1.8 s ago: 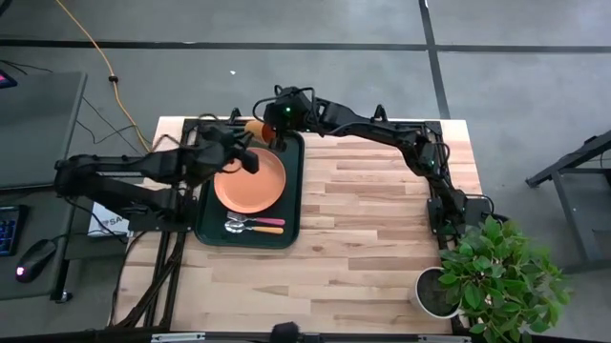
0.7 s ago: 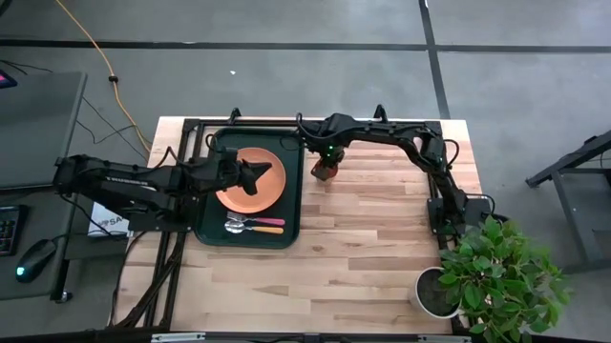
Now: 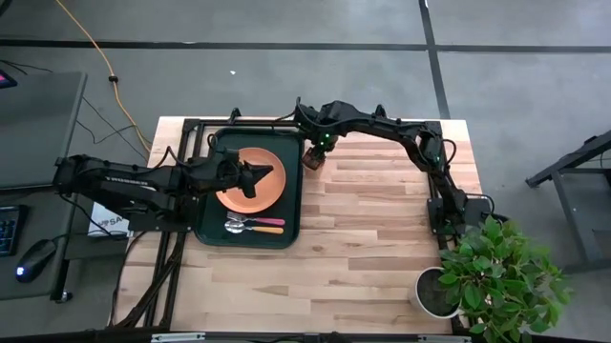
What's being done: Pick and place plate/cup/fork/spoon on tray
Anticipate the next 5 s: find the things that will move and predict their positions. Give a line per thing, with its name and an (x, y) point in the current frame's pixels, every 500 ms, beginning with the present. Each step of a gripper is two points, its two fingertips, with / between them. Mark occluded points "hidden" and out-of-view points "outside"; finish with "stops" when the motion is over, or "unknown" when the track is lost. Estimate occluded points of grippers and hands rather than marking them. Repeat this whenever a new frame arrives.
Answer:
orange cup: (314, 161) (313, 163) (313, 164) (313, 164) (305, 158) (263, 131) (237, 121) (238, 130) (238, 133) (235, 137) (235, 138)
left gripper: (274, 169)/(274, 167) (276, 159)/(275, 157) (285, 158)/(285, 154) (299, 164)/(299, 155) (303, 163)/(304, 151) (264, 138)/(267, 127) (239, 130)/(243, 119) (237, 135)/(244, 125) (237, 135)/(244, 127) (234, 139)/(243, 131) (232, 140)/(242, 132)
right gripper: (308, 166)/(315, 160) (314, 147)/(319, 143) (319, 136)/(324, 133) (325, 129)/(329, 127) (329, 123)/(332, 121) (326, 120)/(329, 118) (323, 118)/(326, 116) stops

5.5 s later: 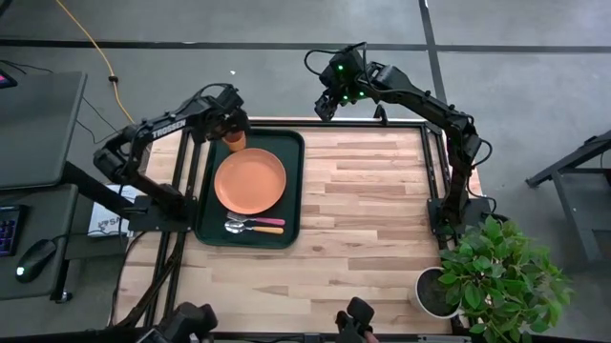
left gripper: (227, 136)/(242, 129) (235, 96)/(234, 87) (244, 80)/(245, 76) (250, 130)/(251, 127) (256, 180)/(256, 178) (242, 190)/(242, 188) stops
right gripper: (320, 115)/(323, 113) (320, 115)/(323, 113) (320, 115)/(323, 113) (337, 129)/(338, 127) (355, 142)/(354, 140) (382, 146)/(382, 143) (404, 161)/(404, 159) (397, 176)/(397, 174) (393, 184)/(393, 183) (388, 189)/(388, 187) (382, 194)/(382, 192)

